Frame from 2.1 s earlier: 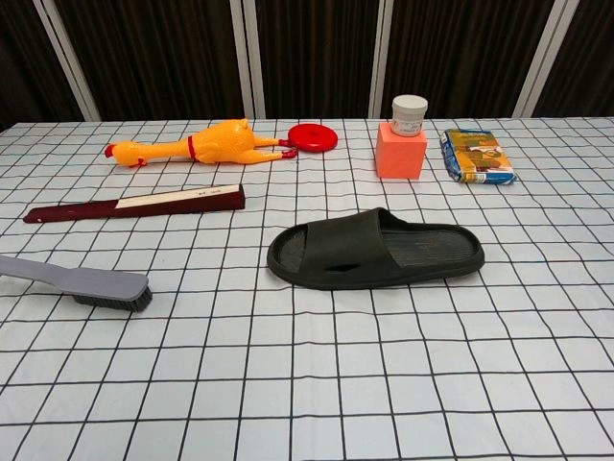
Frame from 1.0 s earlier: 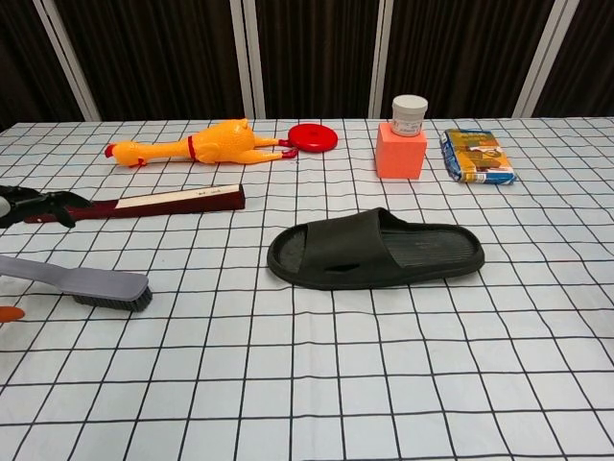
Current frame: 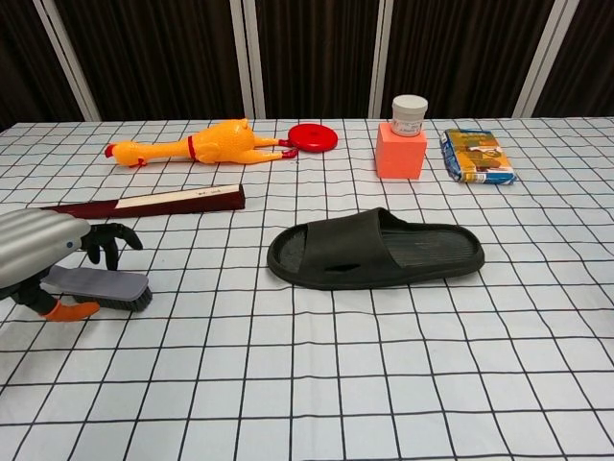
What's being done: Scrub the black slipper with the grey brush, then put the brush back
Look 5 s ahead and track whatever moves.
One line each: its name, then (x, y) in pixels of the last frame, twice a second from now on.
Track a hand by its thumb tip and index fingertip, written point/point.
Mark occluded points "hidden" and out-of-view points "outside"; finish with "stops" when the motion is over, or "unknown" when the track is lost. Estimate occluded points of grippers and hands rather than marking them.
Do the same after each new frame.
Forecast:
grey brush: (71, 281) (68, 289) (66, 285) (64, 245) (102, 200) (194, 213) (227, 214) (254, 214) (275, 225) (264, 235) (278, 231)
left robot hand: (99, 306)/(141, 248) (104, 305)/(139, 257) (106, 298)/(128, 260) (106, 255)/(123, 220) (153, 205)/(170, 171) (245, 223)/(258, 192) (280, 223)/(292, 193) (306, 224)/(318, 194) (324, 233)/(336, 204) (309, 236)/(323, 201) (331, 229)/(344, 192)
right robot hand: outside outside outside outside (554, 255)/(486, 190) (456, 284)/(394, 230) (402, 306)/(345, 253) (374, 305)/(326, 251) (376, 314)/(335, 259) (376, 312)/(333, 258) (378, 309)/(335, 254)

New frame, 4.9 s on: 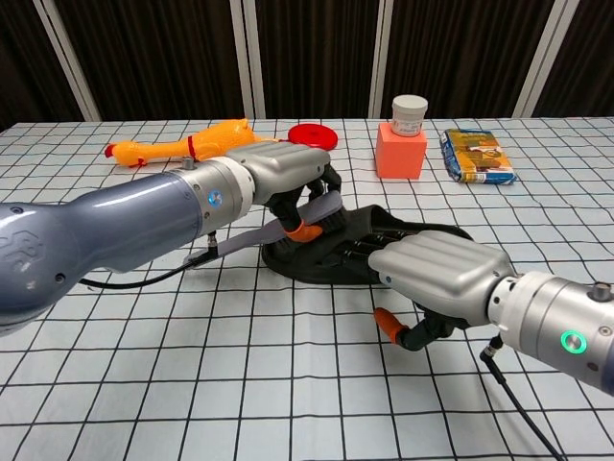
grey brush: (271, 232) (299, 229) (308, 222) (291, 228) (259, 228) (301, 221) (273, 232) (229, 207) (134, 242) (91, 286) (94, 311)
left robot hand: (322, 230)/(336, 193) (357, 227)/(366, 190) (364, 219)/(373, 181) (349, 225)/(359, 189) (319, 229)/(332, 193) (356, 213)/(366, 175) (332, 224)/(341, 185) (294, 201)/(308, 163) (204, 245)/(233, 211) (152, 303)/(189, 273) (139, 339)/(187, 293)
right robot hand: (376, 310)/(333, 255) (383, 305)/(342, 250) (383, 309)/(341, 251) (385, 309)/(344, 252) (390, 310)/(343, 252) (397, 314)/(352, 256) (395, 311)/(349, 252) (414, 299)/(360, 228) outside outside outside

